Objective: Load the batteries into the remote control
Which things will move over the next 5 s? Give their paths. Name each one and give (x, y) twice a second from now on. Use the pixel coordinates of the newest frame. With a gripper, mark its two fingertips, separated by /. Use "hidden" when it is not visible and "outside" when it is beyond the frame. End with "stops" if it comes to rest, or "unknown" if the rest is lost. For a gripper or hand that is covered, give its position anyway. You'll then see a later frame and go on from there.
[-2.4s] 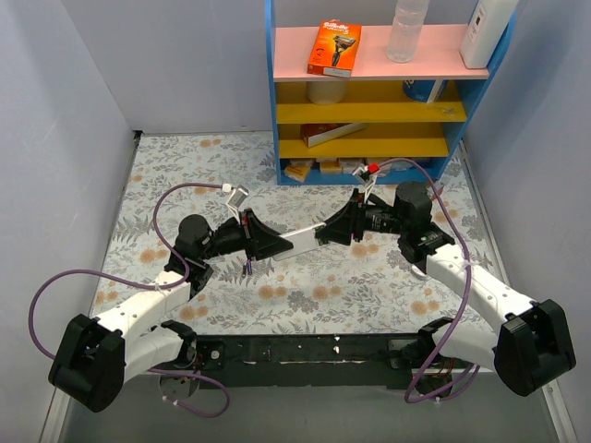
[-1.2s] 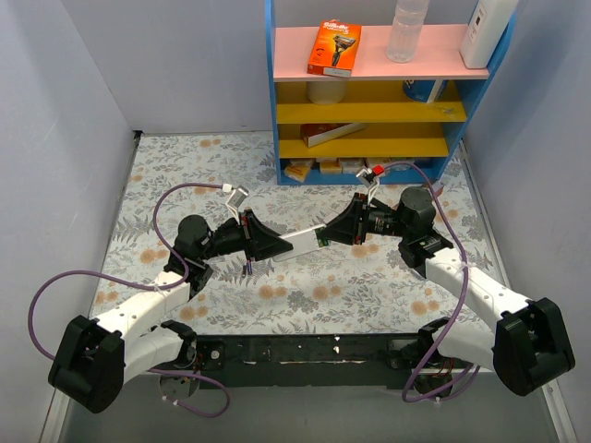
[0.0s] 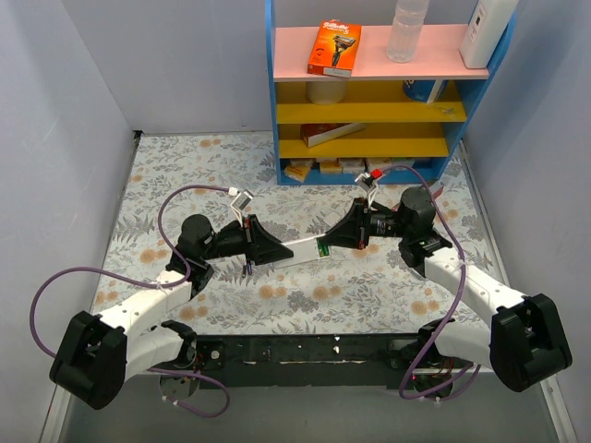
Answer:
white remote control with green batteries: (301, 251) (302, 235) (300, 221) (294, 220) (278, 221) (260, 239) (251, 254) (252, 257) (255, 253) stops
robot's left gripper: (293, 250)/(294, 252) (273, 222)/(285, 230) (280, 219)/(290, 216) (291, 214)/(296, 212) (276, 209)/(278, 208) (255, 236)/(258, 234) (245, 247)/(249, 245) (247, 250)/(251, 248) (254, 246)/(257, 244) stops
robot's right gripper: (320, 239)/(320, 239) (326, 231)/(326, 231) (323, 225)/(323, 225) (316, 226)/(316, 226) (313, 223)/(321, 227) (305, 202)/(321, 199) (318, 217)/(331, 215) (325, 219)/(328, 218) (326, 254)/(326, 254) (304, 262)/(304, 262) (306, 275)/(306, 275)

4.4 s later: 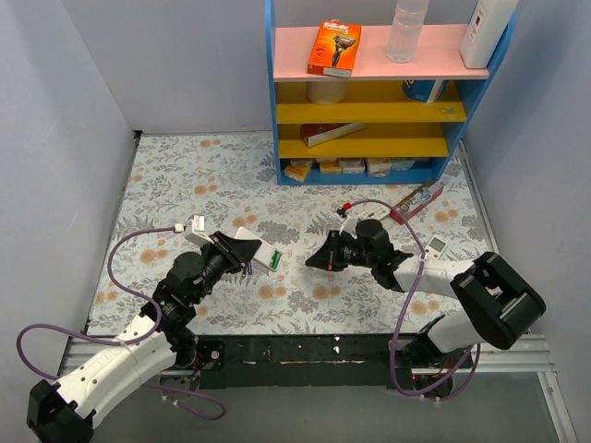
white remote control with green batteries: (259, 249) (259, 250) (259, 253) (252, 251) (242, 250) (236, 252) (240, 256) (259, 260) (290, 266) (309, 266) (306, 265)
robot's left gripper: (255, 241)/(258, 239) (256, 242)/(259, 241) (256, 245)/(259, 243) (252, 244)/(255, 243) (237, 242)/(241, 240) (231, 244)/(235, 243) (234, 248)/(238, 246) (257, 253)/(261, 252) (292, 258)/(295, 257) (305, 256)/(314, 251) (289, 262)/(311, 251)
robot's right gripper: (306, 261)/(306, 261) (304, 269)/(304, 269) (310, 281)/(310, 281) (303, 253)/(309, 250) (295, 258)/(306, 250) (302, 280)/(308, 275) (305, 282)/(307, 281) (316, 270)/(316, 270) (337, 246)/(337, 246) stops

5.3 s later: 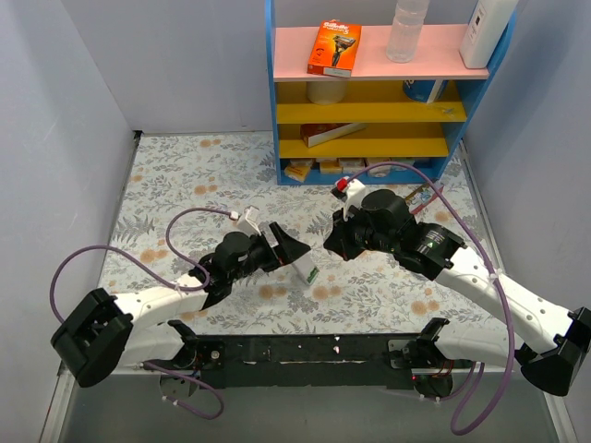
small white battery cover: hidden hidden hidden hidden (310, 237) (306, 244) (305, 247) stops
robot's left gripper: (290, 255)/(310, 247) (289, 263)/(313, 256) (272, 266)/(301, 260) (273, 234)/(297, 250) (297, 223)/(311, 259) (307, 219)/(317, 258) (312, 232)/(315, 256) (309, 227)/(314, 260) (309, 232)/(313, 261) (310, 238)/(313, 261) (312, 237)/(316, 259)
robot's right gripper: (324, 243)/(324, 243) (322, 240)/(322, 240) (323, 235)/(323, 235) (315, 227)/(315, 227) (310, 236)/(310, 236) (305, 243)/(305, 243) (304, 243)/(304, 243) (303, 246)/(303, 246) (302, 246)/(302, 246) (302, 247)/(302, 247) (305, 242)/(309, 241)

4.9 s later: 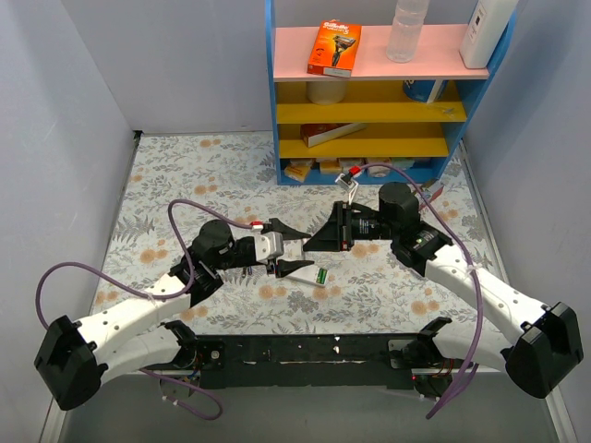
small white battery cover: (304, 248) hidden hidden hidden hidden hidden hidden (324, 278) stops
robot's left gripper: (311, 238)/(315, 260) (317, 232)/(322, 252) (321, 236)/(325, 255) (319, 233)/(325, 254) (316, 208)/(340, 226) (285, 237)/(313, 234) (273, 261)/(302, 253) (272, 265)/(299, 257) stops
robot's right gripper: (303, 245)/(305, 245) (313, 233)/(321, 231) (308, 240)/(317, 239) (313, 246)/(313, 246) (338, 257)/(338, 257) (337, 269)/(337, 269) (328, 272)/(328, 272) (324, 275)/(324, 275) (320, 272)/(320, 272) (320, 274)/(321, 274) (322, 273)/(326, 275)

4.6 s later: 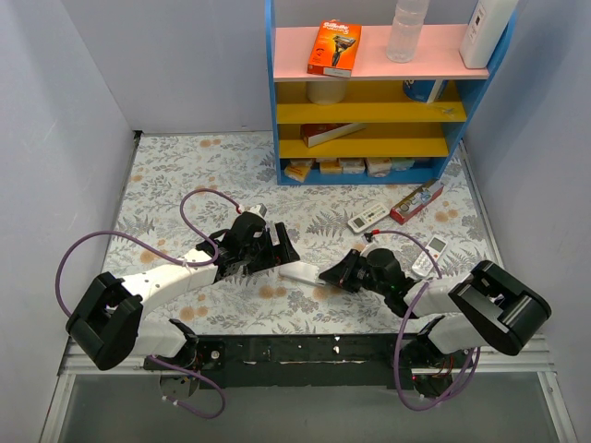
robot's left gripper: (272, 264)/(298, 257) (272, 264)/(298, 257) (271, 265)/(297, 259) (271, 264)/(297, 260) (273, 261)/(298, 259) (273, 264)/(298, 263) (274, 267)/(299, 267) (276, 268)/(299, 268) (280, 270)/(298, 270) stops
robot's right gripper: (320, 274)/(322, 275) (323, 275)/(327, 277) (325, 280)/(329, 282) (324, 278)/(329, 281) (326, 276)/(334, 280) (325, 272)/(333, 275) (321, 273)/(330, 275) stops

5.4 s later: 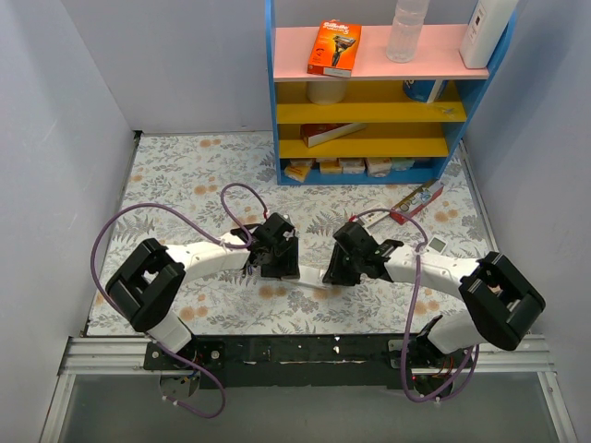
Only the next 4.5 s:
white remote control with green batteries: (304, 276) (307, 281) (307, 285) (307, 285) (307, 286) (307, 286) (307, 285) (305, 284) (294, 281) (289, 280)
small white battery cover: (324, 277) (327, 282) (329, 286) (336, 286) (342, 287) stops
robot's left gripper: (283, 277)/(299, 276) (284, 284)/(301, 281) (283, 286)/(308, 282) (280, 287)/(306, 283) (274, 286)/(302, 283) (272, 274)/(300, 271) (250, 261)/(280, 256) (224, 253)/(253, 242) stops
robot's right gripper: (324, 280)/(331, 282) (327, 284)/(333, 286) (327, 288)/(336, 290) (329, 287)/(338, 289) (341, 282)/(352, 282) (340, 290)/(354, 287) (337, 290)/(347, 277) (318, 294)/(323, 276) (305, 288)/(309, 273) (337, 287)/(341, 263)

